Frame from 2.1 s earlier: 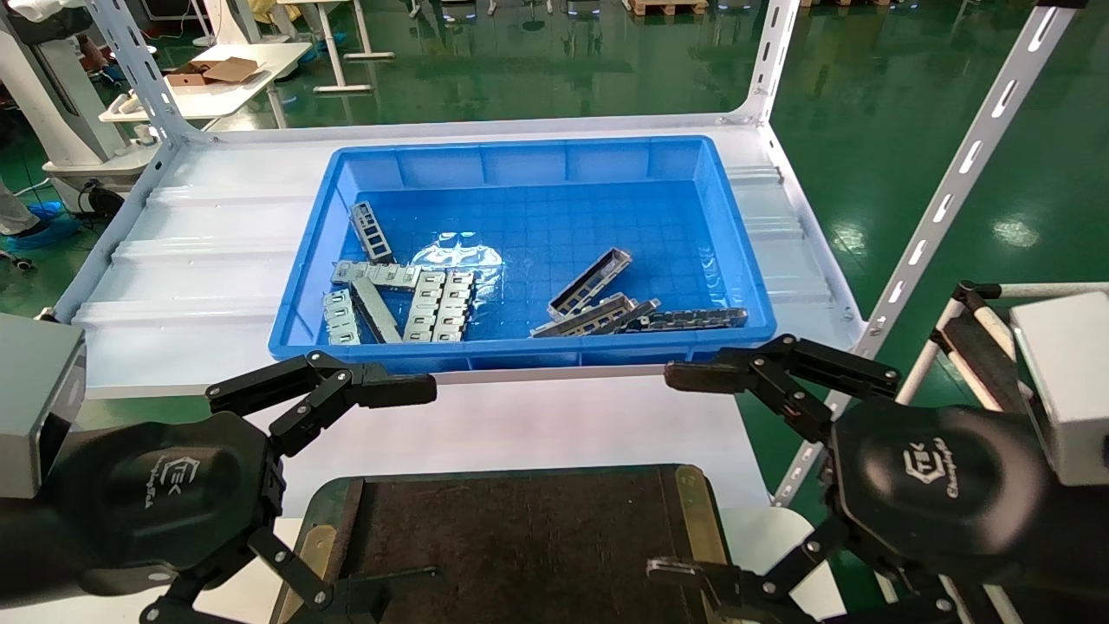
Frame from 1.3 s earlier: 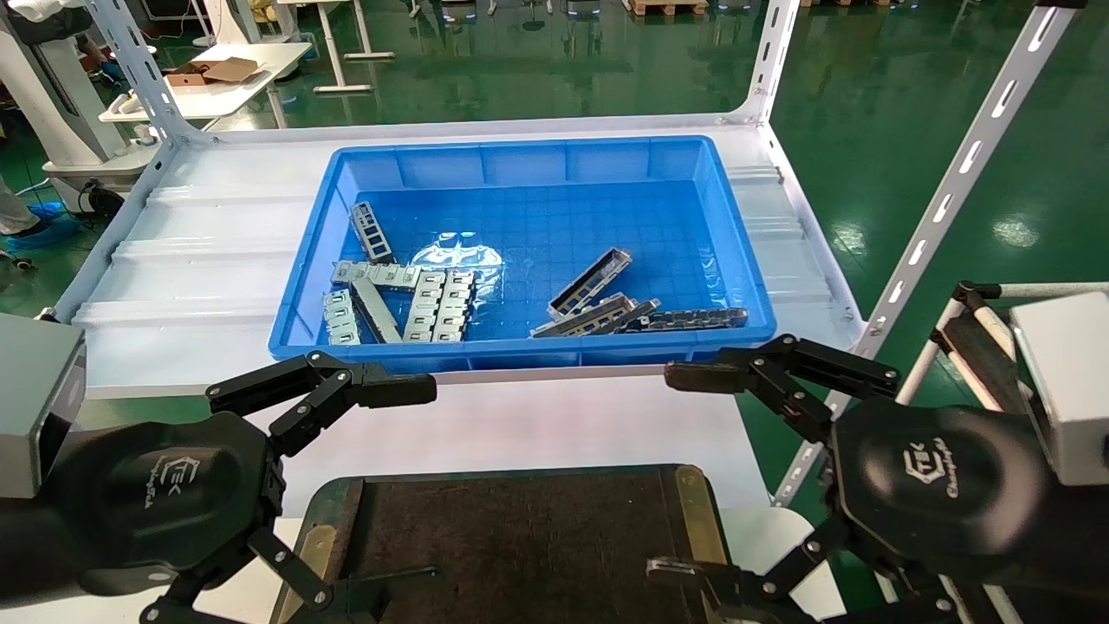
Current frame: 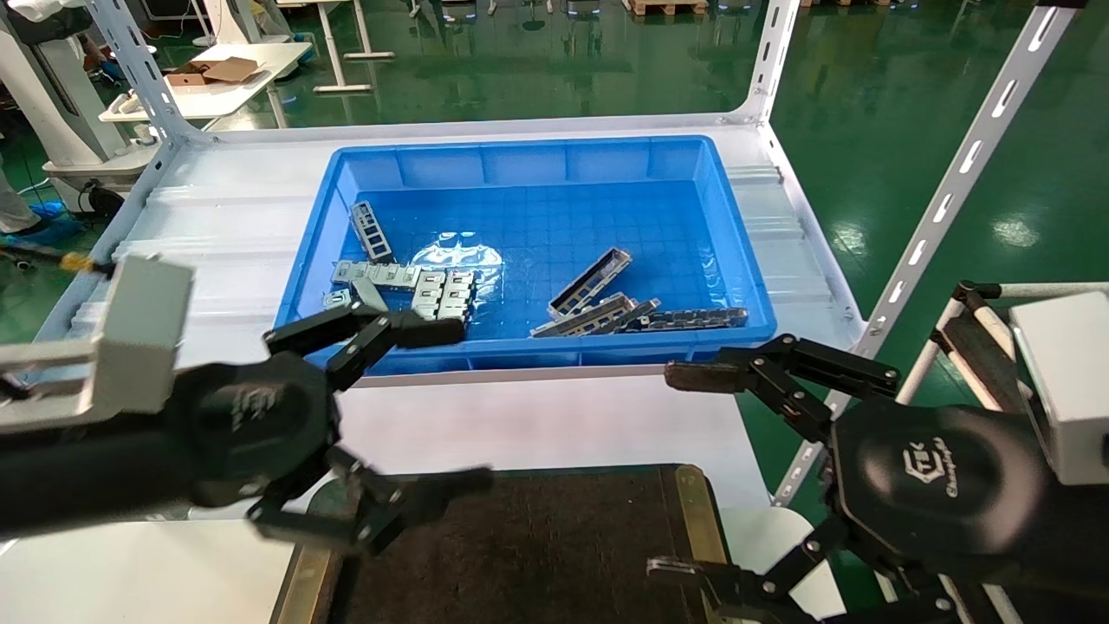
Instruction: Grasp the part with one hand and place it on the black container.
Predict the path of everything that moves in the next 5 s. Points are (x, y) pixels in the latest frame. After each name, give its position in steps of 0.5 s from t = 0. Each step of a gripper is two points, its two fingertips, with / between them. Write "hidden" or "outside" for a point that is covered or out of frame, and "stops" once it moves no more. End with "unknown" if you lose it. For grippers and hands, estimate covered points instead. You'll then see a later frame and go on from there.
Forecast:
slotted metal bracket: (589, 284) (589, 284) (589, 284) (589, 284) (589, 284) (589, 284) (589, 284) (587, 283) (589, 252) (596, 202) (619, 190)
robot's left gripper: (454, 434)/(436, 314) (538, 266)/(498, 191) (587, 213)/(541, 158) (593, 238)/(548, 191) (587, 267)/(542, 225) (577, 272)/(531, 234) (571, 275)/(530, 244) (560, 274)/(538, 258) (549, 259)/(542, 254) (550, 193)/(547, 191) (591, 169)/(588, 166)
robot's right gripper: (688, 556)/(695, 402) (688, 556)/(695, 402) (688, 556)/(695, 402) (688, 556)/(695, 402) (688, 556)/(695, 402) (687, 555)/(694, 403) (676, 536)/(683, 414) (663, 500)/(668, 439) (661, 476)/(662, 461) stops

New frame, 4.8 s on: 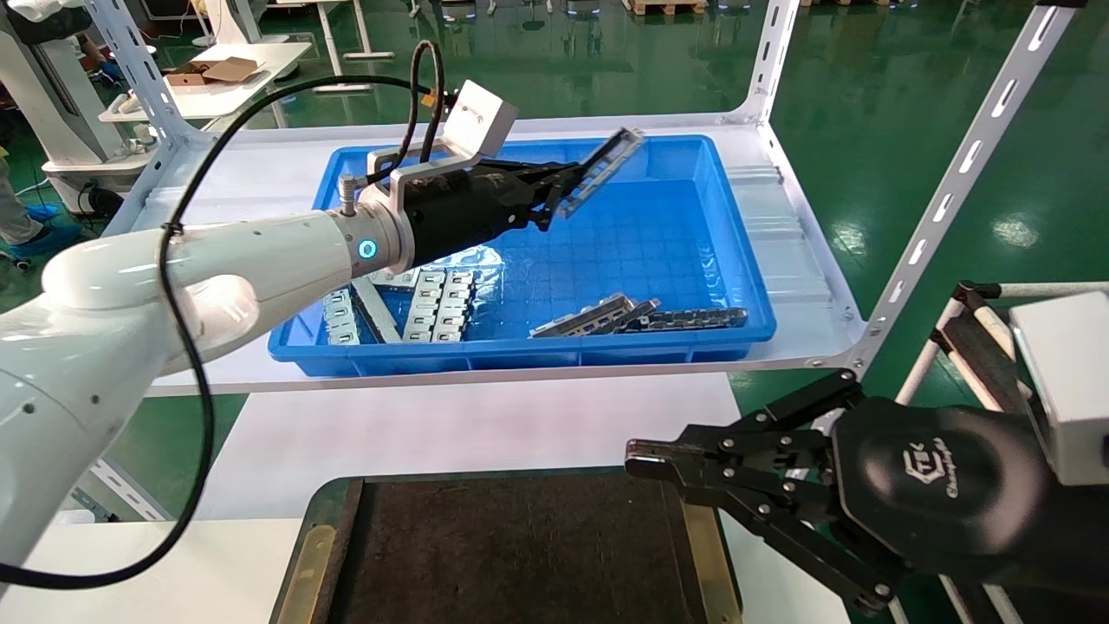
slotted metal bracket: (600, 172) (635, 227) (627, 332) (628, 467) (613, 543) (614, 529) (592, 503) (579, 511) (585, 519) (580, 531) (580, 540)
robot's left gripper: (574, 165)/(571, 163) (590, 204)/(588, 201) (575, 302)/(574, 299) (576, 446)/(574, 442) (567, 532)/(564, 529) (574, 520)/(572, 519) (562, 512)/(559, 511) (553, 523)/(550, 522) (559, 535)/(556, 535) (552, 549)/(549, 549) (553, 557)/(550, 557)

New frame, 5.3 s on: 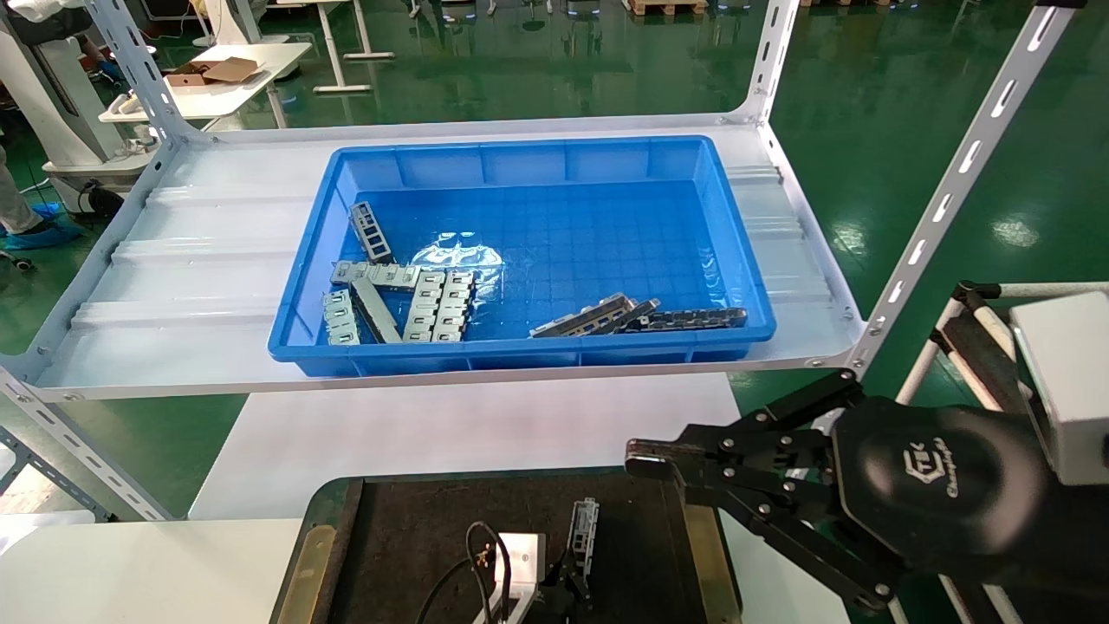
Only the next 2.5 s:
robot's left gripper: (553, 563)/(550, 563) (555, 568)/(550, 568) (567, 554)/(546, 552) (611, 540)/(566, 526) (653, 588)/(598, 543) (632, 597)/(587, 523)
robot's right gripper: (661, 472)/(662, 464) (661, 474)/(662, 462) (662, 494)/(666, 445) (674, 532)/(681, 417) (686, 553)/(693, 404) (688, 556)/(695, 402)

